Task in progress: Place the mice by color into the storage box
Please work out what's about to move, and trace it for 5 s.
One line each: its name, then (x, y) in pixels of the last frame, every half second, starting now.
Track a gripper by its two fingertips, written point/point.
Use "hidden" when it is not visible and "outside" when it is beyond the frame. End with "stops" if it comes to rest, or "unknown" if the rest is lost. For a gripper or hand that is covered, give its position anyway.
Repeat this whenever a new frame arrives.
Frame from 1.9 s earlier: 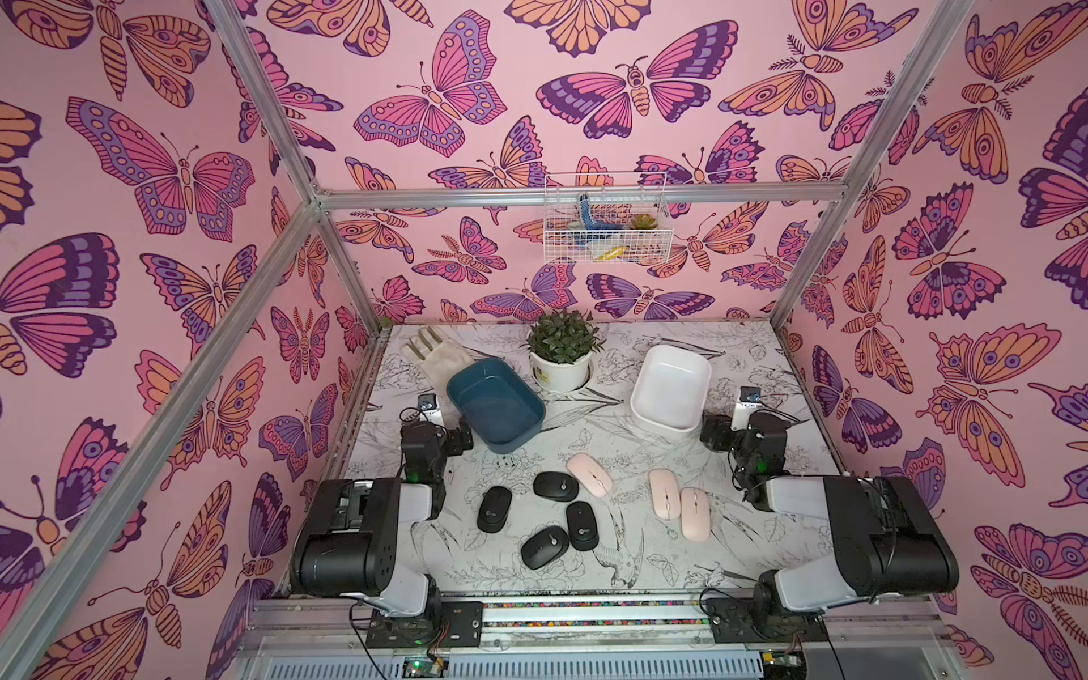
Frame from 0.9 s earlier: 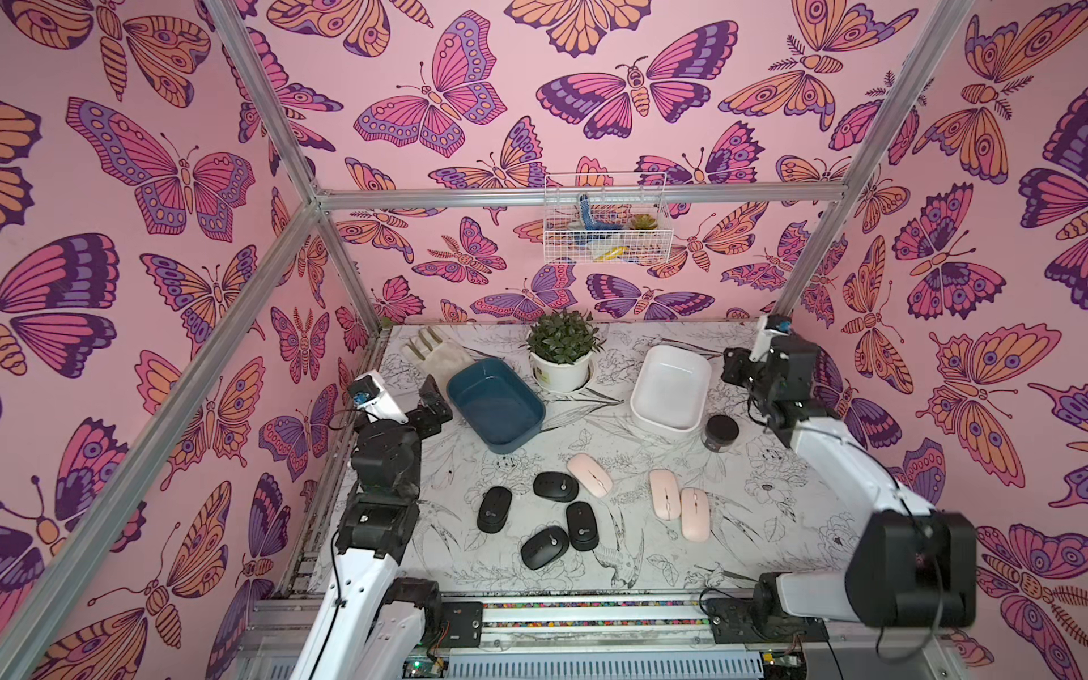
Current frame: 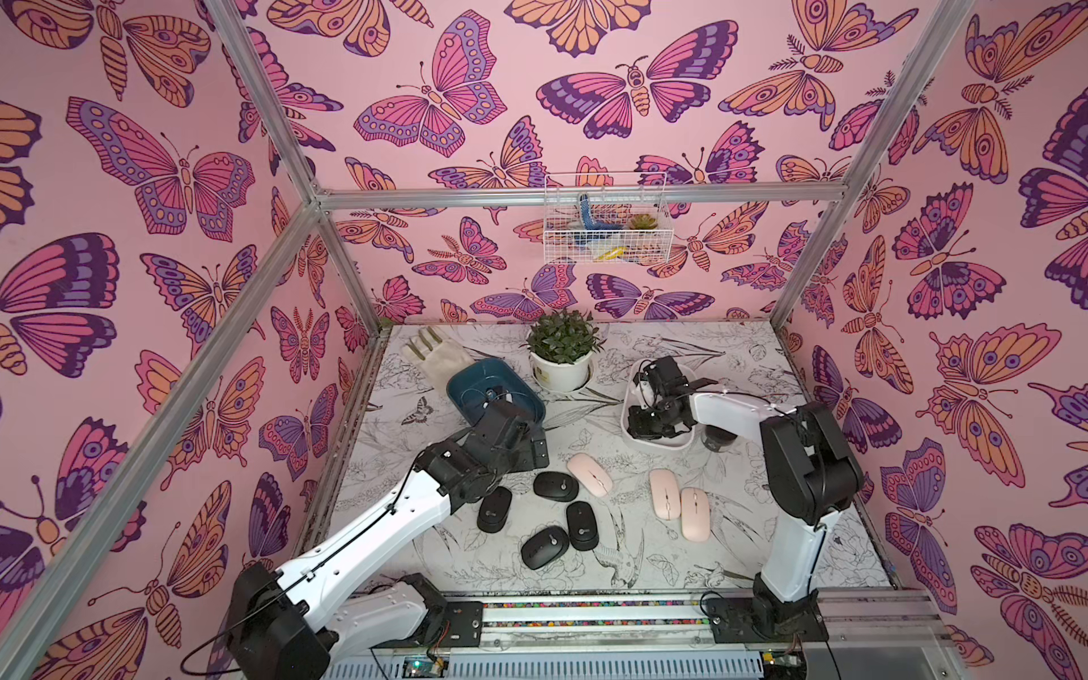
white storage box: (660, 411) (639, 447) (646, 454) (646, 454) (646, 454) (646, 454) (646, 454) (646, 454) (655, 452) stops
pink mouse: (695, 513) (699, 515) hidden hidden hidden (709, 500) (687, 467) (653, 481) (646, 479) stops
pink mouse: (665, 495) (666, 527) (666, 535) stops
robot's left gripper: (498, 447)/(544, 441) (499, 460)/(544, 454) (504, 467)/(548, 461) (509, 473)/(552, 466) (512, 472)/(554, 465) (512, 472)/(554, 466) (519, 470)/(559, 463) (576, 459)/(589, 456) (599, 442)/(609, 440) (611, 422)/(624, 418) (566, 423)/(596, 416)
robot's right gripper: (627, 433)/(631, 433) (630, 488)/(653, 485) (684, 531)/(722, 537) (689, 529)/(729, 535) (687, 518)/(716, 524) (692, 518)/(720, 525) (672, 466)/(700, 469) (635, 484)/(658, 481) (625, 483)/(653, 481) (648, 484)/(675, 485) (686, 553)/(687, 554)

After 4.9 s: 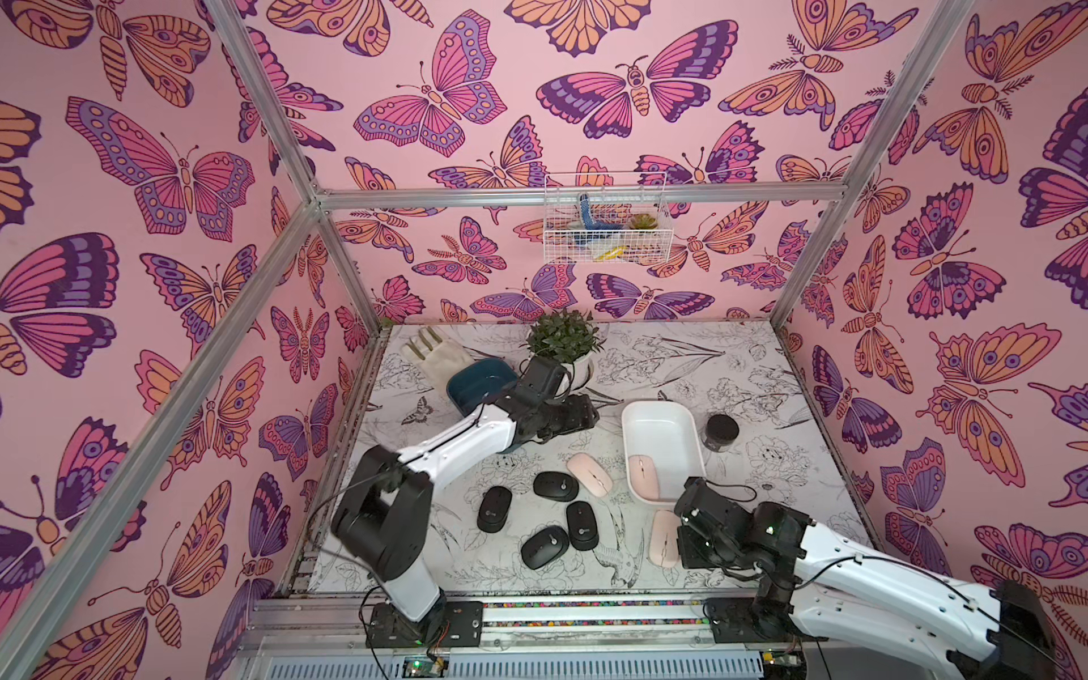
pink mouse: (665, 537) (658, 541) hidden hidden hidden (641, 522) (636, 521) (630, 519) (624, 517) (642, 500) (662, 483)
robot's left gripper: (572, 425)/(601, 418) (544, 439)/(577, 435) (532, 454)/(565, 450) (526, 458)/(559, 454) (524, 459)/(558, 454) (522, 462)/(557, 457) (520, 465)/(555, 460) stops
robot's right gripper: (680, 551)/(684, 551) (676, 556)/(677, 556) (636, 546)/(637, 546) (610, 520)/(611, 520) (622, 522)/(641, 519) (647, 536)/(688, 530) (631, 539)/(669, 525) (622, 538)/(648, 528) (616, 537)/(639, 529) (657, 460)/(683, 463) (657, 471)/(683, 473)

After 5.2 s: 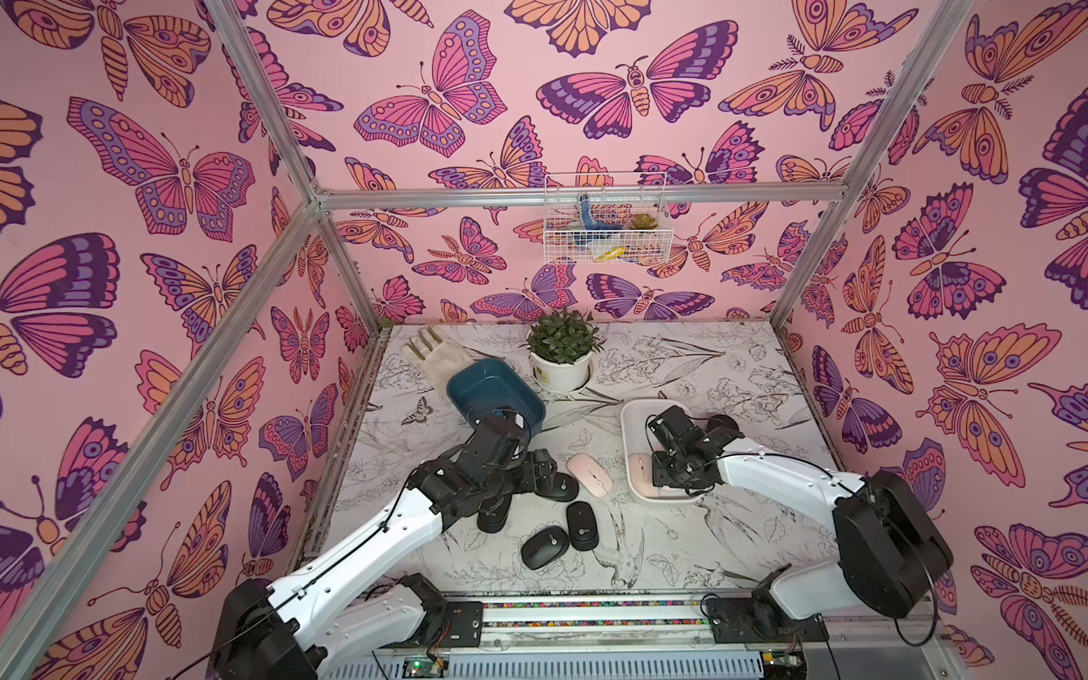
pink mouse: (590, 474) (590, 474) (590, 474) (590, 474) (584, 462) (580, 454) hidden hidden hidden hidden (653, 437)
robot's left gripper: (521, 471)/(556, 466) (521, 470)/(557, 466) (519, 471)/(554, 466) (513, 471)/(548, 467) (510, 472)/(546, 468) (508, 476)/(544, 472) (502, 482)/(539, 478) stops
robot's right gripper: (656, 475)/(681, 477) (652, 469)/(684, 471) (592, 494)/(592, 494) (585, 495)/(586, 495) (602, 476)/(603, 476) (589, 442)/(593, 442) (560, 465)/(598, 460) (562, 460)/(592, 457) (567, 459)/(591, 457) (587, 424)/(612, 423) (637, 438)/(661, 438)

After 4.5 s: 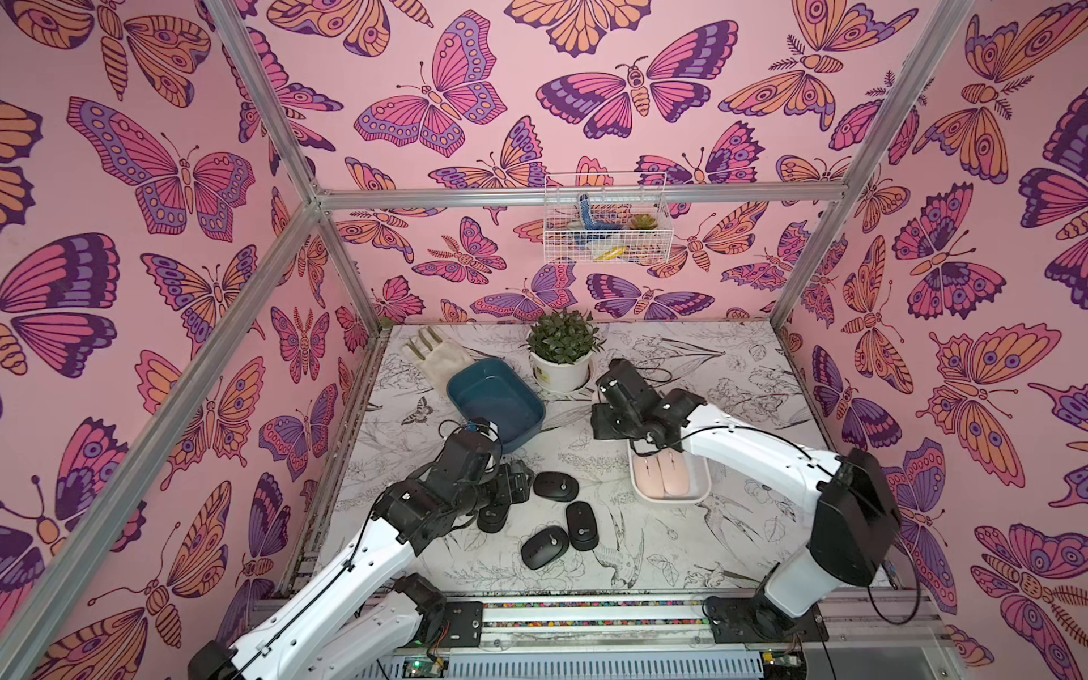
teal storage box: (496, 405) (496, 405) (496, 405) (496, 405) (496, 405) (496, 405) (496, 409) (495, 432) (492, 448) (483, 467) (474, 469)
black mouse: (495, 508) (495, 508) (495, 508) (495, 508) (495, 508) (495, 508) (495, 509) (493, 515) (493, 532) (494, 560) (494, 560)
robot's left gripper: (496, 481)/(533, 475) (500, 482)/(536, 477) (500, 483)/(536, 478) (500, 484)/(537, 478) (505, 485)/(541, 479) (506, 468)/(532, 458) (518, 423)/(518, 422) (503, 468)/(504, 468) (498, 486)/(537, 480) (492, 530)/(539, 524) (481, 525)/(529, 518)
robot's right gripper: (592, 421)/(617, 421) (636, 439)/(661, 439) (638, 437)/(662, 437) (635, 436)/(665, 437) (635, 421)/(673, 424) (635, 480)/(674, 474) (635, 489)/(673, 482) (632, 483)/(671, 476) (632, 483)/(670, 477) (629, 477)/(667, 470) (630, 477)/(668, 468)

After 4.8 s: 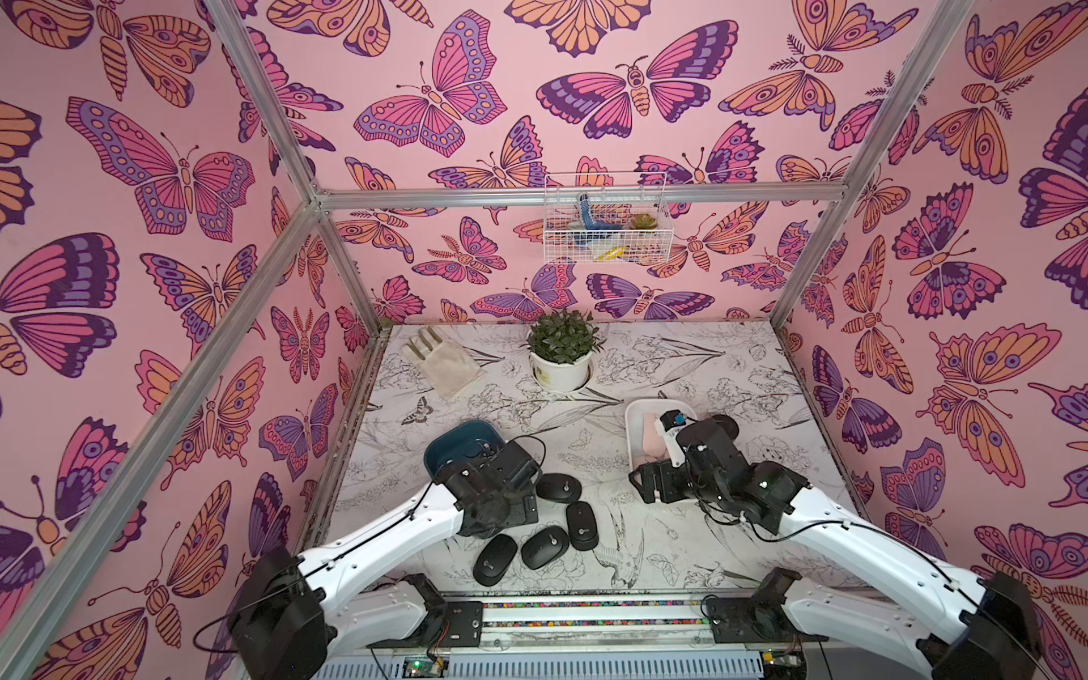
black mouse: (495, 559) (494, 560) (493, 561) (497, 568) (503, 576) stops
robot's left gripper: (482, 518)/(528, 509) (483, 561)/(533, 560) (460, 571)/(509, 564) (469, 555)/(513, 546) (475, 559)/(516, 550) (481, 577)/(527, 566) (476, 580)/(523, 565) (466, 547)/(513, 526) (433, 496)/(482, 473) (427, 496)/(477, 476) (424, 497)/(474, 478)
robot's right gripper: (629, 478)/(667, 469) (630, 478)/(668, 469) (632, 480)/(670, 471) (631, 481)/(668, 473) (630, 482)/(667, 474) (629, 483)/(666, 475) (627, 485)/(663, 476) (572, 562)/(595, 528) (518, 599)/(533, 555) (503, 600)/(517, 555) (498, 595)/(510, 554)

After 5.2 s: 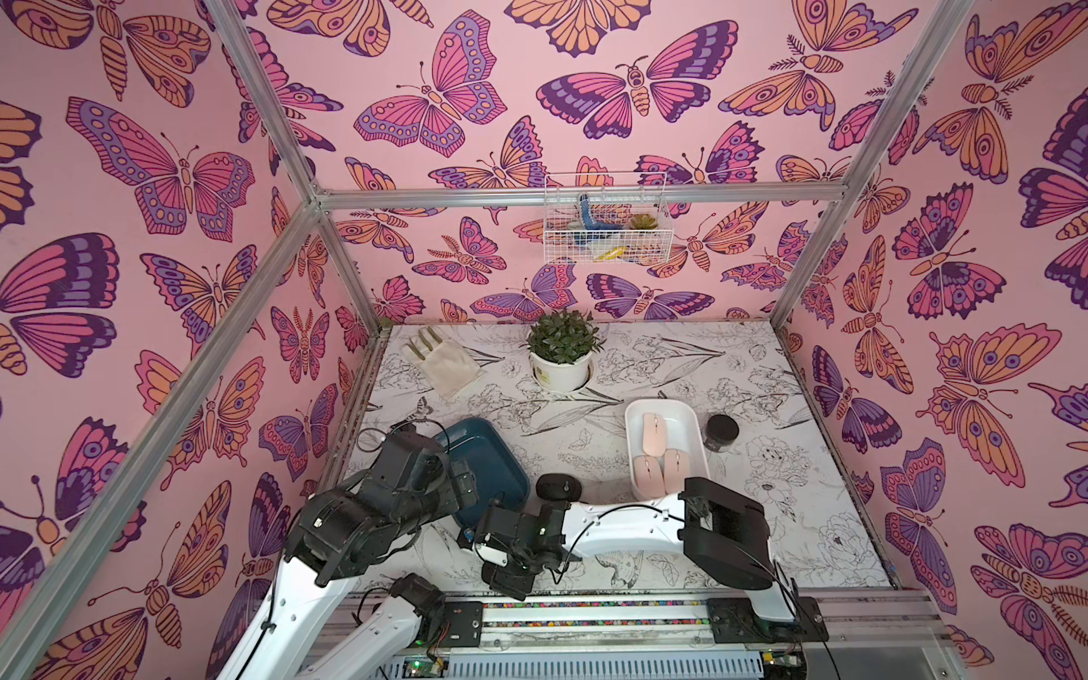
black mouse: (507, 576) (506, 575) (502, 563) (493, 519) (475, 492) (481, 497) (488, 503) hidden hidden hidden (488, 503)
robot's left gripper: (424, 497)/(474, 478) (422, 496)/(473, 477) (421, 492)/(472, 473) (416, 483)/(467, 462) (415, 468)/(460, 440) (422, 471)/(466, 445) (449, 480)/(496, 464) (542, 513)/(591, 514) (581, 534)/(626, 525) (580, 543)/(625, 530) (566, 559)/(612, 547)
robot's right gripper: (498, 591)/(509, 555) (497, 588)/(506, 558) (495, 587)/(506, 557) (487, 550)/(503, 525) (450, 487)/(470, 473) (453, 504)/(481, 491) (512, 474)/(542, 462) (617, 447)/(650, 446) (630, 453)/(664, 451) stops

